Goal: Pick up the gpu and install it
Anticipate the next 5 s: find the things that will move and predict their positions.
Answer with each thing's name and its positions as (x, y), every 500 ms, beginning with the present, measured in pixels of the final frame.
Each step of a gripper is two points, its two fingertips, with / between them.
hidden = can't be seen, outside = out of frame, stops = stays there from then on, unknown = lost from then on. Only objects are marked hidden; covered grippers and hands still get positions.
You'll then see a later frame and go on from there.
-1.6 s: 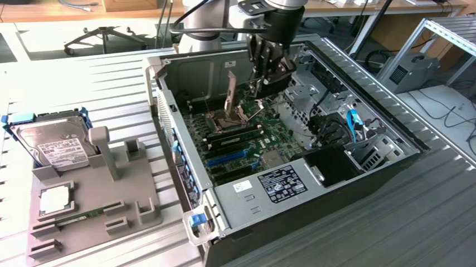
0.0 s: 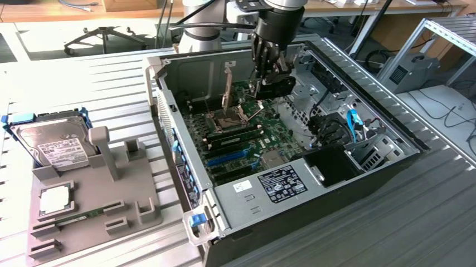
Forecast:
graphics card with metal bracket: (260, 90) (258, 90) (257, 91) (257, 91) (258, 92) (258, 94) (259, 95) (260, 97) (261, 98) stops
gripper: (259, 84)/(262, 89) (257, 85)/(260, 90) (256, 85)/(259, 90) (256, 85)/(259, 90) (256, 85)/(259, 90) (257, 86)/(260, 92) (258, 89)/(262, 94) (259, 90)/(262, 96) (259, 92)/(263, 97) stops

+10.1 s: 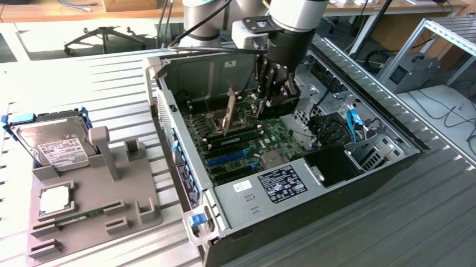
graphics card with metal bracket: (263, 110) (263, 110) (263, 111) (263, 112) (264, 113) (264, 114) (264, 115) (264, 116) stops
gripper: (262, 104)/(265, 110) (262, 105)/(265, 111) (262, 105)/(265, 111) (262, 106)/(266, 112) (262, 107)/(266, 113) (263, 108)/(266, 114) (263, 109)/(267, 115) (263, 110)/(267, 116) stops

